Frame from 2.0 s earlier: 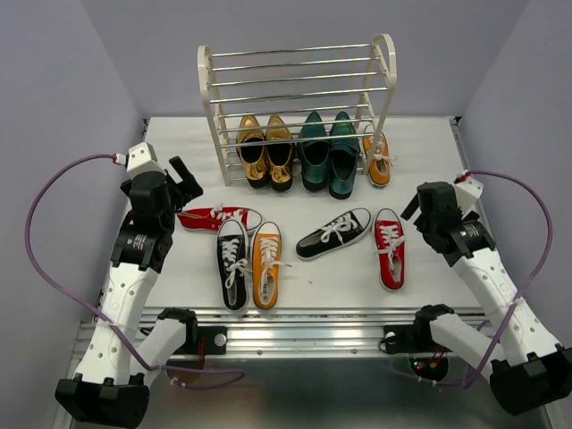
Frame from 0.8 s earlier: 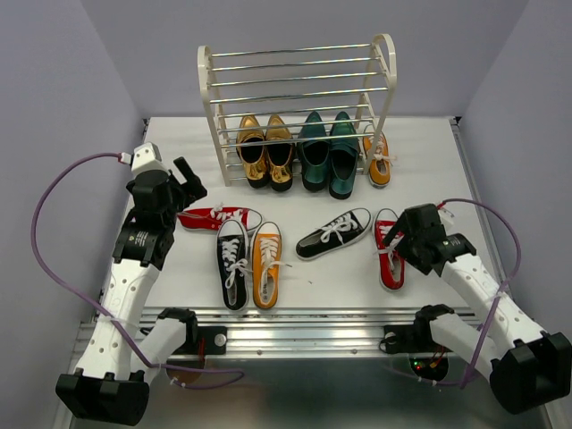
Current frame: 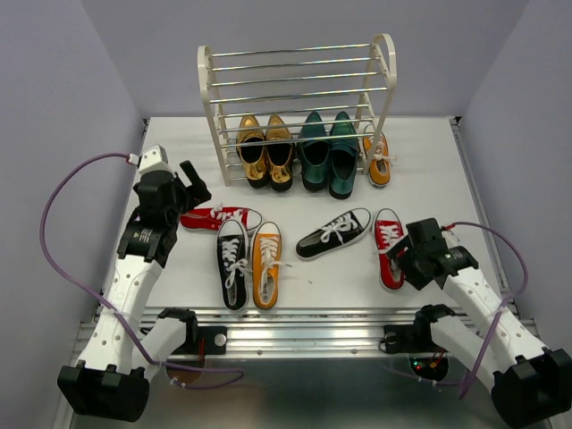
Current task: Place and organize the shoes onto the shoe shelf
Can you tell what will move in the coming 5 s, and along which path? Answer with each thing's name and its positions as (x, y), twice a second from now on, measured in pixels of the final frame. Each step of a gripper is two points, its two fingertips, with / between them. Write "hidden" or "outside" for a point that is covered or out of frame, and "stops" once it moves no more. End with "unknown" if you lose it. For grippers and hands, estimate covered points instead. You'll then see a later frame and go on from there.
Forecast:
red sneaker: (390, 249) (391, 249) (400, 241) (396, 203) (383, 184) (347, 166) (344, 131) (346, 107) (344, 108) (350, 114) (349, 115)
robot's left gripper: (173, 195)/(203, 183) (175, 197)/(204, 186) (174, 199)/(203, 187) (168, 198)/(197, 183) (172, 187)/(201, 172) (176, 182)/(204, 168) (170, 181)/(199, 167) (168, 185)/(197, 171) (163, 188)/(193, 173) (162, 189)/(192, 174) (166, 194)/(195, 180)
robot's right gripper: (389, 258)/(406, 278) (394, 271)/(401, 279) (397, 268)/(397, 268) (400, 229)/(401, 230) (390, 217)/(390, 217) (365, 192)/(365, 192) (358, 146)/(359, 146) (362, 132)/(363, 132) (356, 127)/(363, 129) (345, 129)/(375, 138) (347, 124)/(376, 133)

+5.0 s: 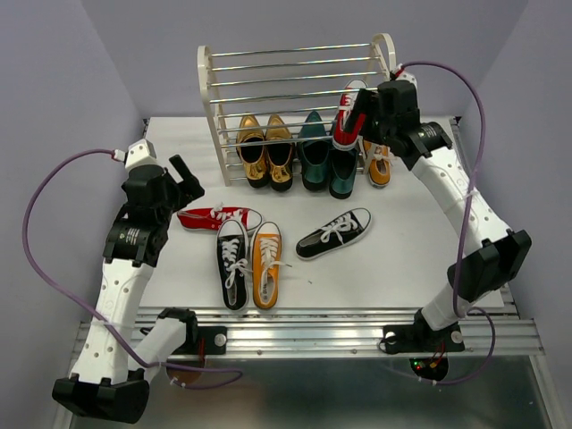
red sneaker: (219, 219) (219, 219) (219, 219) (219, 219) (219, 219) (224, 222) (233, 228) (235, 230) (225, 234) (199, 243) (187, 248)
black sneaker: (233, 265) (233, 265) (233, 265) (233, 265) (233, 265) (235, 266) (241, 270) (242, 271) (240, 272) (234, 275) (231, 277)
robot's left gripper: (166, 194)/(195, 179) (164, 194)/(194, 180) (164, 195)/(194, 180) (168, 200)/(197, 186) (174, 218)/(201, 204) (175, 226)/(189, 215) (204, 240)/(205, 239) (205, 235)/(221, 223) (217, 238)/(226, 233) (197, 226)/(197, 226) (195, 242)/(212, 223)
robot's right gripper: (348, 123)/(377, 132) (339, 134)/(359, 139) (355, 135)/(356, 135) (356, 128)/(359, 127) (341, 124)/(373, 125) (348, 142)/(378, 145) (350, 150)/(380, 155) (348, 163)/(377, 169) stops

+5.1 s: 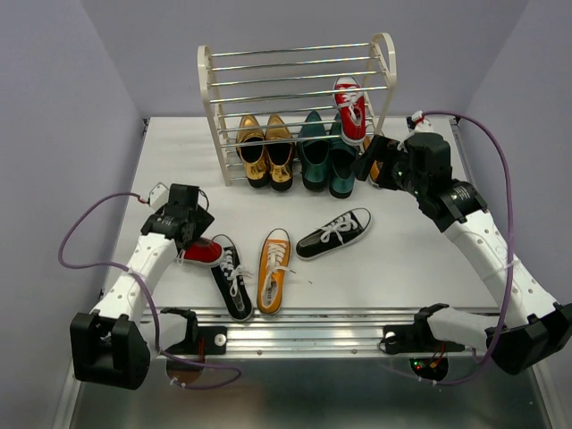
red sneaker: (187, 248) (187, 248) (189, 248) (178, 224) (191, 217) (274, 208) (301, 163) (313, 142) (314, 127) (313, 107) (320, 109)
robot's left gripper: (191, 237)/(206, 222) (186, 248)/(205, 229) (201, 255)/(215, 242) (196, 228)/(196, 228) (200, 228)/(200, 228) (269, 225)/(269, 225) (302, 180)/(302, 180) (316, 160)/(316, 160) (320, 145)/(320, 145) (320, 127)/(320, 127) (326, 129)/(326, 129)
robot's right gripper: (351, 165)/(379, 172) (349, 166)/(378, 172) (349, 166)/(378, 173) (350, 166)/(378, 172) (352, 166)/(381, 173) (359, 161)/(390, 169) (366, 156)/(398, 164) (369, 154)/(401, 162) (373, 166)/(405, 173) (376, 174)/(408, 181) (388, 181)/(420, 190)

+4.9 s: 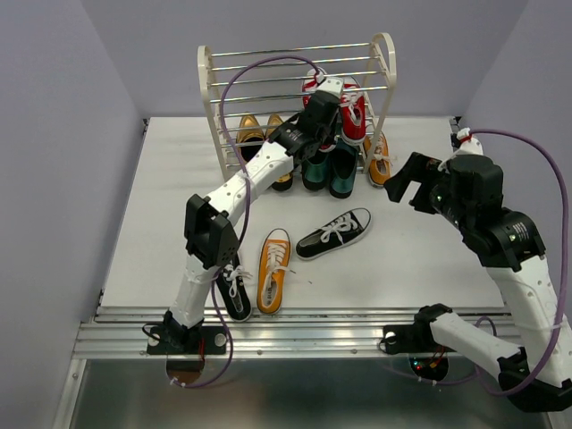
robot's left gripper: (326, 129)/(326, 129) (316, 116)/(340, 121) (308, 149)/(336, 157) (244, 251)/(268, 248) (237, 288)/(258, 278) (241, 295)/(261, 286) (238, 304)/(256, 293) (237, 302)/(254, 291) (237, 301)/(253, 290) (235, 305)/(251, 294) (247, 297)/(247, 297)
robot's right gripper: (387, 181)/(420, 189) (389, 184)/(422, 193) (383, 191)/(415, 201) (371, 193)/(402, 202) (365, 194)/(395, 202) (362, 193)/(391, 200) stops

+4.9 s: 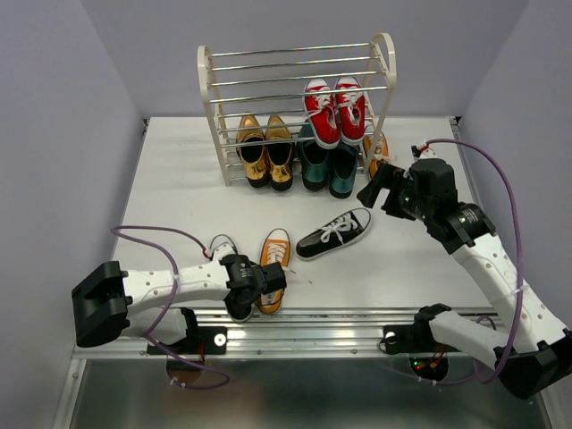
black sneaker: (231, 278) (243, 269) (255, 261) (255, 256) (253, 255) (251, 254) (242, 257) (243, 235) (255, 155) (256, 145) (250, 131)
orange sneaker: (273, 271) (280, 270) (287, 268) stops
robot's left gripper: (242, 300)/(247, 297) (263, 281)/(263, 281) (284, 272)/(284, 272) (246, 258)/(273, 254) (246, 266)/(266, 254) (245, 287)/(266, 274) (249, 285)/(249, 285) (245, 268)/(245, 268) (252, 200)/(252, 200) (248, 181)/(248, 181) (244, 166)/(244, 166)
robot's right gripper: (359, 194)/(387, 202) (362, 194)/(390, 201) (369, 197)/(398, 205) (368, 198)/(397, 206) (369, 198)/(398, 206) (368, 198)/(397, 206) (368, 198)/(397, 206) (367, 197)/(395, 206) (366, 197)/(395, 206) (369, 197)/(398, 206) (373, 200)/(402, 208)

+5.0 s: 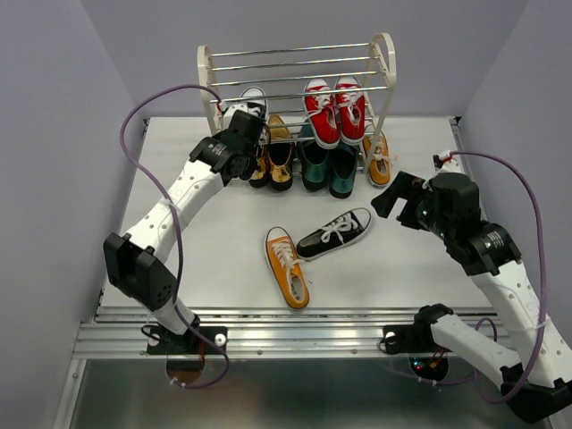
black sneaker: (249, 131) (249, 116) (247, 116) (246, 120) stops
orange sneaker: (288, 268) (288, 268) (288, 268) (288, 268) (288, 268) (287, 268) (284, 267) (274, 256) (259, 246) (255, 249) (255, 249)
robot's left gripper: (244, 166)/(244, 166) (243, 150)/(244, 150) (242, 147)/(242, 147) (232, 140)/(250, 136) (239, 161)/(260, 158) (280, 281)/(305, 281) (287, 298)/(287, 298) (259, 275)/(259, 275) (247, 275)/(271, 269) (263, 277)/(283, 269) (261, 281)/(288, 268)

